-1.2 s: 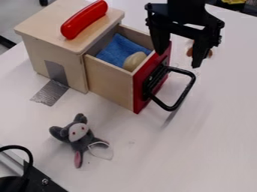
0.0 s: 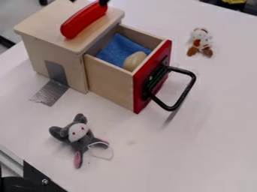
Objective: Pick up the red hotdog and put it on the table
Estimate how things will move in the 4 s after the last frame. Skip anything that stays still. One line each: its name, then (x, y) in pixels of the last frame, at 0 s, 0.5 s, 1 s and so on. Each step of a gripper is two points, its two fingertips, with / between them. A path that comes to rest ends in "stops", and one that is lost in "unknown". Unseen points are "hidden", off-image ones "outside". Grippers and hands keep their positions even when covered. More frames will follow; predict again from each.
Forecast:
red toy hotdog: (83, 19) (83, 19) (84, 19) (98, 22) (122, 27) (188, 48) (239, 67) (245, 73) (236, 74)
black robot gripper: (72, 2)/(103, 6) (71, 12)/(97, 17) (69, 22)/(92, 29) (83, 30)/(103, 37) (106, 36)/(126, 42) (171, 56)/(191, 63) (224, 76)/(244, 82) (231, 80)/(255, 88) (232, 67)/(255, 76)

